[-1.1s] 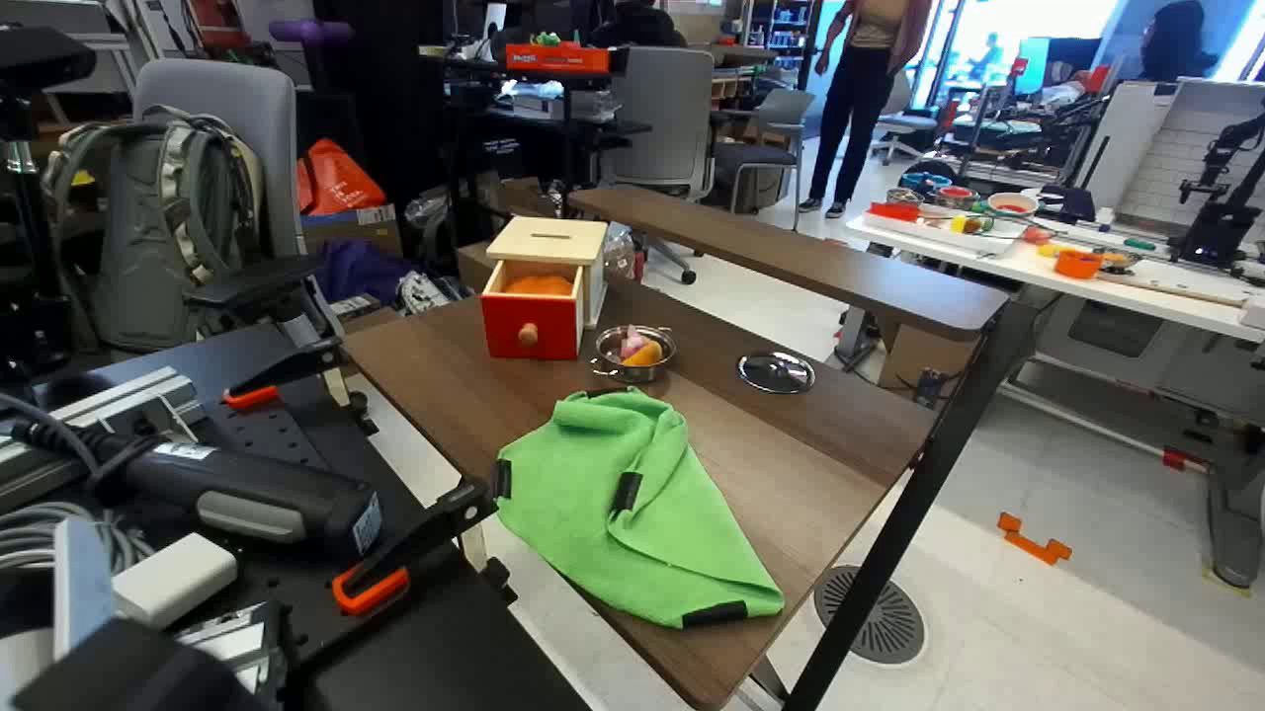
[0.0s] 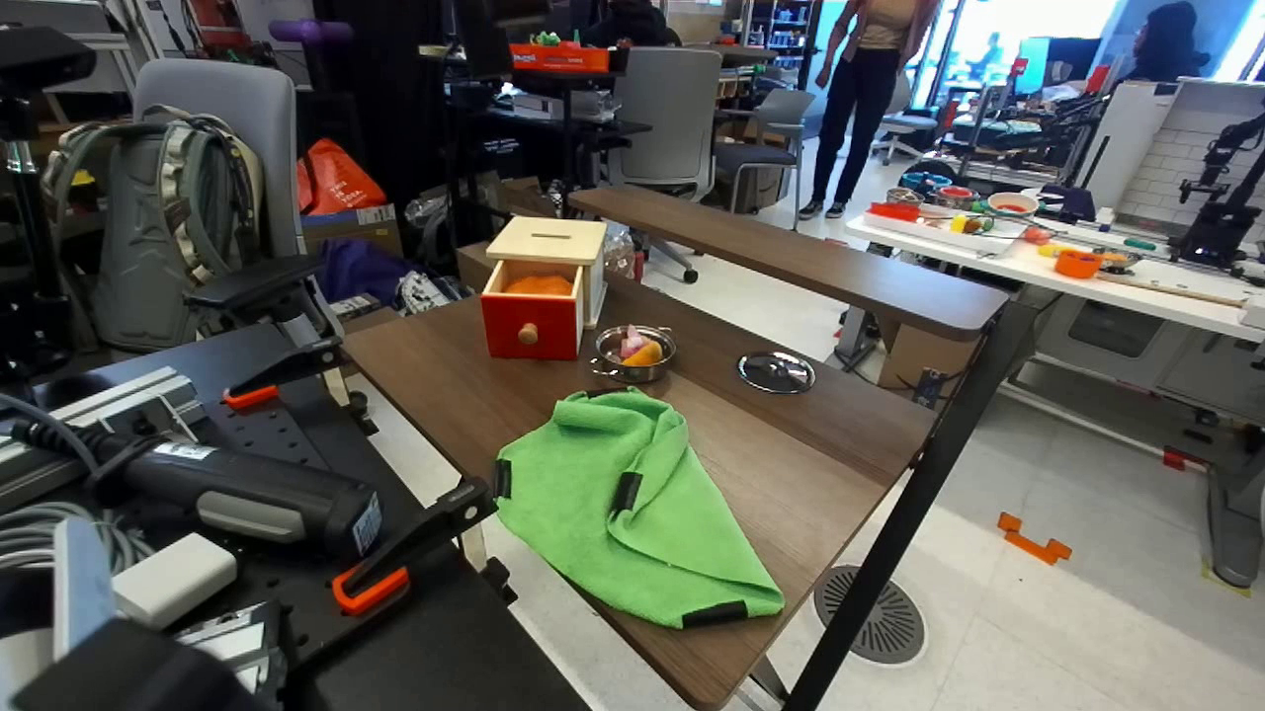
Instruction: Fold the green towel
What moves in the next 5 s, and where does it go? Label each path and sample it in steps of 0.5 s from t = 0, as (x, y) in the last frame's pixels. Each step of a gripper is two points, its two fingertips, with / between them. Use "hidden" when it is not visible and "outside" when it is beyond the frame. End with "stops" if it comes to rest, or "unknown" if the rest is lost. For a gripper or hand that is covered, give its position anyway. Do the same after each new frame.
green towel: (625, 513) (625, 513) (625, 513) (625, 513) (625, 513) (625, 513) (627, 512) (635, 512) (645, 513) (650, 504) (644, 492)
gripper: (525, 18)/(499, 74) (632, 208)/(602, 178) (702, 349)/(673, 292) (742, 485)/(709, 412) (780, 631)/(737, 539) (796, 699)/(746, 604) (808, 668)/(764, 587) (807, 630)/(792, 598) (809, 605)/(809, 604) (844, 563)/(844, 562) (806, 468)/(805, 467)

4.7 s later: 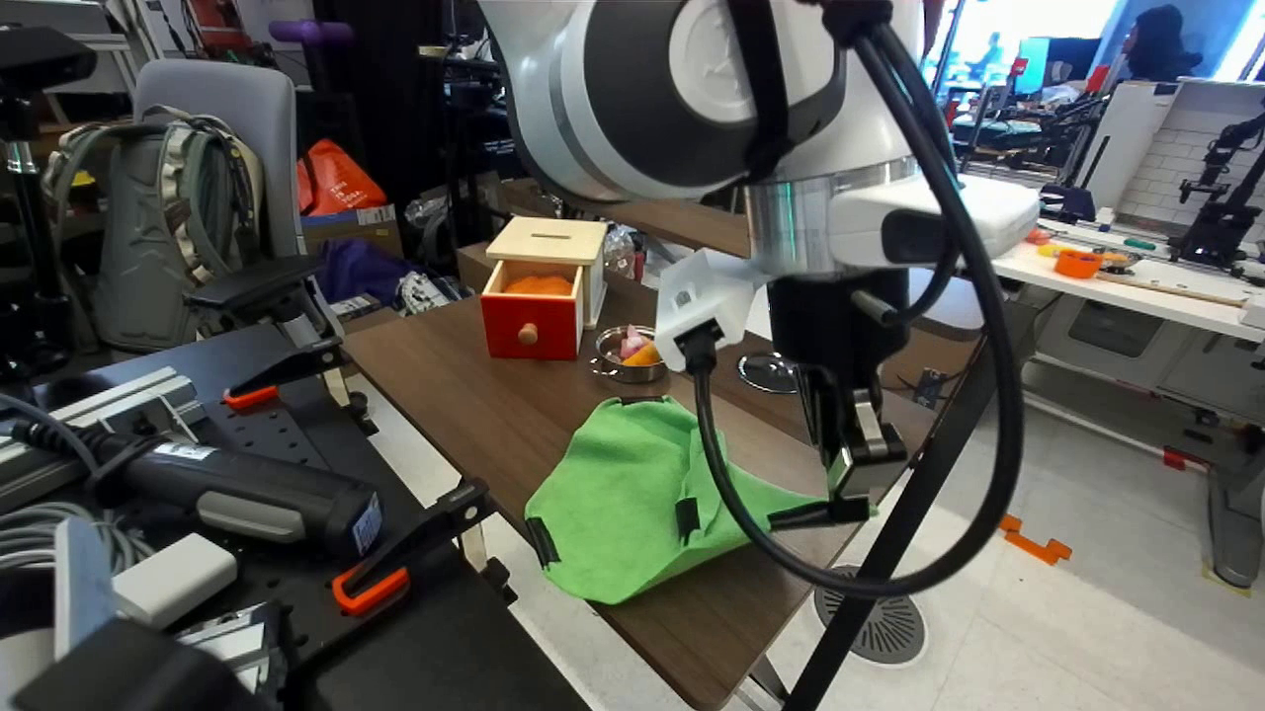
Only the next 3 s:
green towel: (652, 496) (637, 488) (620, 480) stops
gripper: (848, 520)/(848, 519) (743, 433)/(742, 432) (640, 400)/(639, 399) (619, 414)/(618, 413) (633, 453)/(625, 438) (647, 434)/(624, 394) unknown

